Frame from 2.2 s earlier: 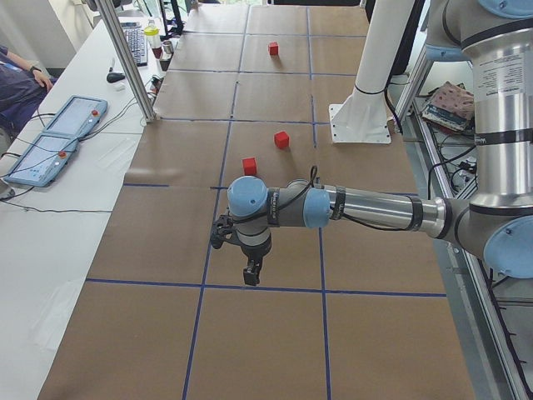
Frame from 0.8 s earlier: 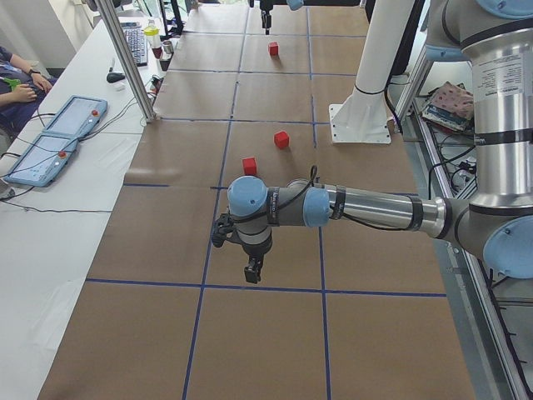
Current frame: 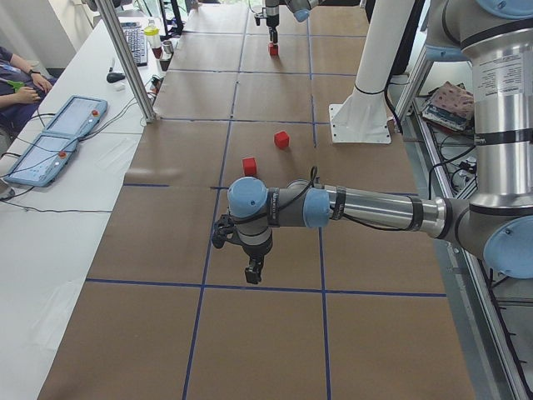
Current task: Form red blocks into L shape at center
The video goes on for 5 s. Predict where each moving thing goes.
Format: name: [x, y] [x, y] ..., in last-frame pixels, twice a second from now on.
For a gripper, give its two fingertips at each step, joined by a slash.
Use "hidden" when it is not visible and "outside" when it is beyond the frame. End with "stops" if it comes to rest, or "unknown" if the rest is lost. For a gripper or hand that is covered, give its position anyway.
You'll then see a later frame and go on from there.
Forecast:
red cube: [273, 49] [273, 49] [268, 56] [262, 63] [262, 78] [265, 98] [268, 117] stops
robot's left gripper: [258, 279]/[266, 251] [258, 280]/[266, 252] [258, 279]/[266, 251] [257, 279]/[266, 251] [257, 280]/[266, 252] [258, 281]/[266, 253] [258, 281]/[266, 253] [258, 282]/[267, 253] [258, 281]/[266, 253] [256, 278]/[265, 250] [244, 266]/[255, 239]
robot's right gripper: [275, 51]/[272, 44] [277, 56]/[275, 49] [273, 54]/[271, 50] [262, 63]/[261, 58] [264, 97]/[264, 91] [269, 121]/[270, 114] [271, 125]/[272, 118] [271, 125]/[272, 118] [271, 125]/[272, 115] [255, 111]/[257, 100] [229, 74]/[230, 65]

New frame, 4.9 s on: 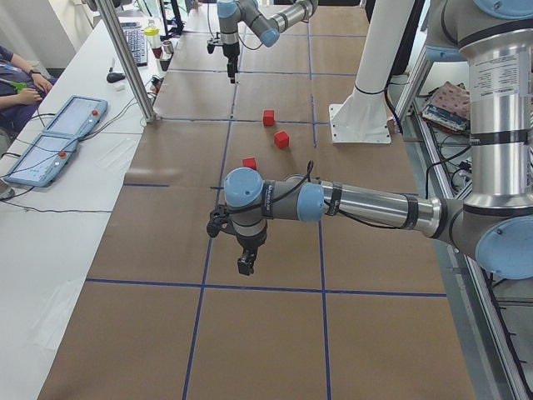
robot's left gripper: [250, 271]/[261, 244] [228, 250]/[242, 225] [232, 220]/[241, 196] [252, 178]/[257, 157] [276, 150]/[274, 132] [291, 144]/[283, 130] [291, 142]/[279, 131] [288, 145]/[277, 133] [287, 147]/[276, 136] [286, 149]/[278, 141] [275, 143]/[270, 136]
robot's right gripper: [234, 85]/[237, 76] [225, 46]/[224, 38] [247, 18]/[244, 11] [271, 8]/[269, 1] stops

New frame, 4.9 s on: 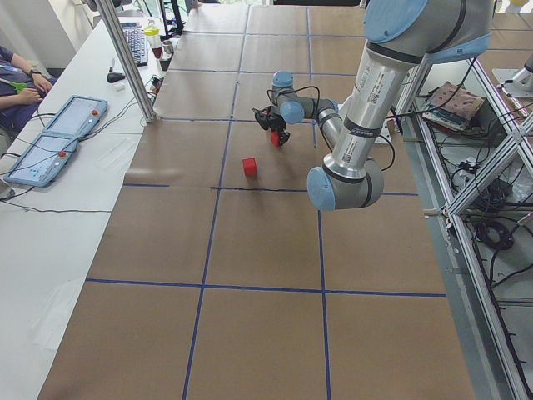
red cube: [278, 138] [265, 128] [256, 120] [255, 117] [255, 114] [256, 115] [258, 116] stops
robot's left gripper: [279, 146]/[273, 138] [263, 137]/[260, 128] [252, 125]/[251, 117] [249, 121]/[249, 113] [254, 122]/[254, 115] [256, 124]/[256, 117] [258, 124]/[258, 117] stops

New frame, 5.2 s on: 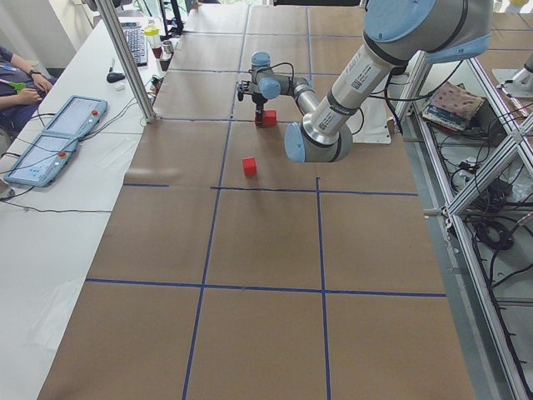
red cube: [249, 167] [249, 167] [249, 167] [249, 167] [249, 167] [249, 167] [249, 167] [249, 158] [250, 144] [251, 130] [255, 127]
robot's left gripper: [259, 126]/[260, 116] [255, 122]/[255, 109] [246, 128]/[247, 114] [249, 155]/[249, 140] [249, 166]/[249, 150] [247, 174]/[247, 159] [249, 177]/[249, 162] [249, 168]/[247, 159] [248, 151]/[241, 143] [256, 135]/[246, 131] [269, 129]/[258, 128]

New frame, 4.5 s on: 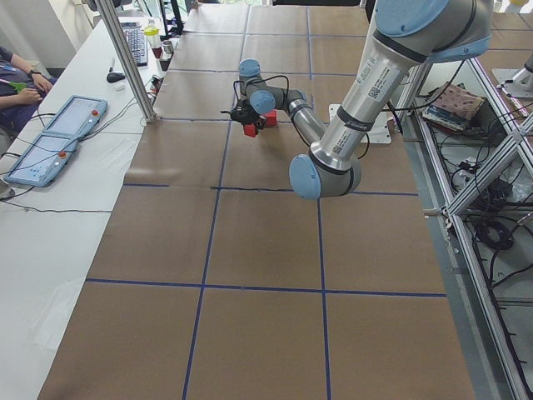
red cube: [251, 129] [255, 127] [259, 125] stops
robot's left gripper: [257, 134]/[247, 131] [269, 128]/[258, 128] [267, 128]/[256, 127] [267, 129]/[256, 129] [266, 129]/[255, 128] [266, 129]/[255, 129] [266, 129]/[255, 128] [266, 128]/[255, 128] [267, 128]/[254, 127] [270, 123]/[252, 121] [276, 112]/[258, 106]

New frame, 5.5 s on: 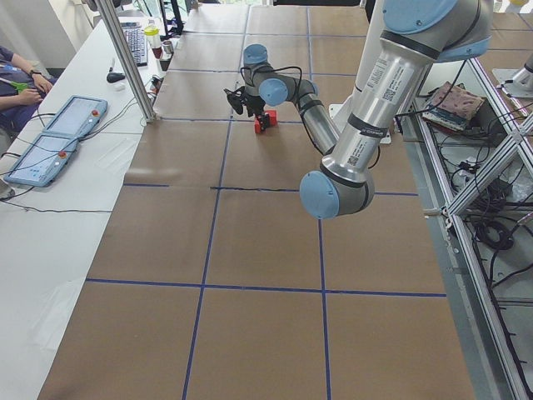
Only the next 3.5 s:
robot's left gripper: [262, 132]/[251, 118] [242, 172]/[240, 154] [231, 236]/[237, 212] [251, 284]/[255, 255] [255, 287]/[257, 258] [245, 283]/[251, 254] stops

